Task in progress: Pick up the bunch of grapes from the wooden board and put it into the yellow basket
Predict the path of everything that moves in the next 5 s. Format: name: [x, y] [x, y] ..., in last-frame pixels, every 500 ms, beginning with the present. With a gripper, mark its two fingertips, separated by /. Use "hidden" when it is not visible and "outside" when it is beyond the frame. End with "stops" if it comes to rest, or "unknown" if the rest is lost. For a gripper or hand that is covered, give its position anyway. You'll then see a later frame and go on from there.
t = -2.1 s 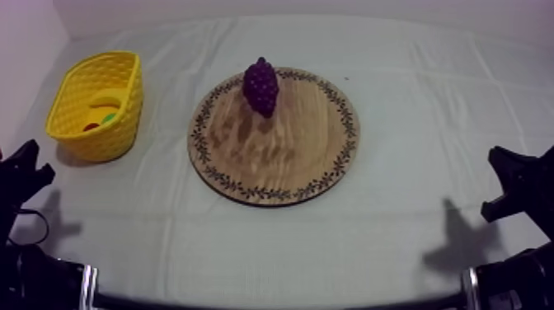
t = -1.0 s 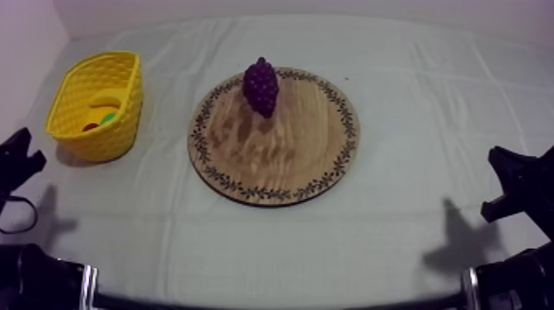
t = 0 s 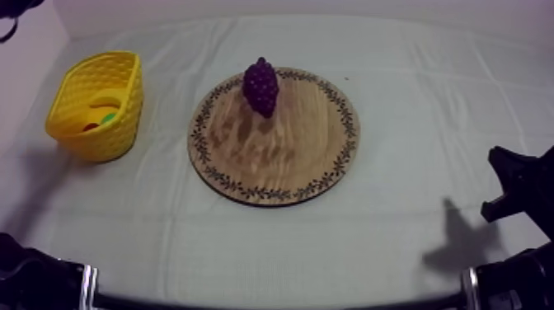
purple bunch of grapes: [261, 87] [261, 87] [261, 87] [261, 87] [261, 87] [261, 87] [261, 87] [261, 87] [259, 87] [236, 63] [158, 45]
robot's left gripper: outside outside [229, 3]/[229, 3] [251, 34]/[252, 34] [220, 53]/[273, 56] [222, 66]/[278, 68] [232, 79]/[283, 81] [236, 89]/[285, 93] [244, 90]/[280, 93] [233, 66]/[269, 70] [148, 48]/[186, 54]

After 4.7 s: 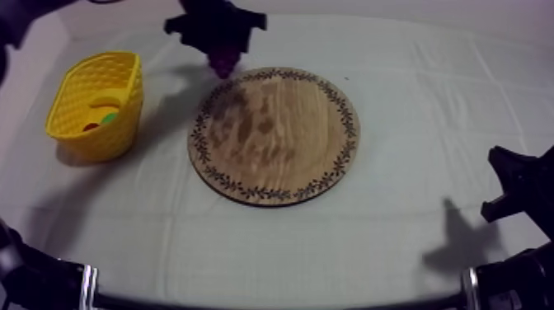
purple bunch of grapes: [222, 47] [114, 43] [101, 60] [91, 74] [92, 82] [95, 110] stops
robot's left gripper: [212, 52]/[249, 56] [109, 42]/[145, 45] [86, 65]/[121, 65] [84, 80]/[117, 79] [79, 79]/[117, 75] [69, 59]/[107, 52] [46, 36]/[48, 35] [29, 72]/[30, 72] [37, 133]/[37, 133] [35, 136]/[35, 136] [38, 139]/[38, 139]

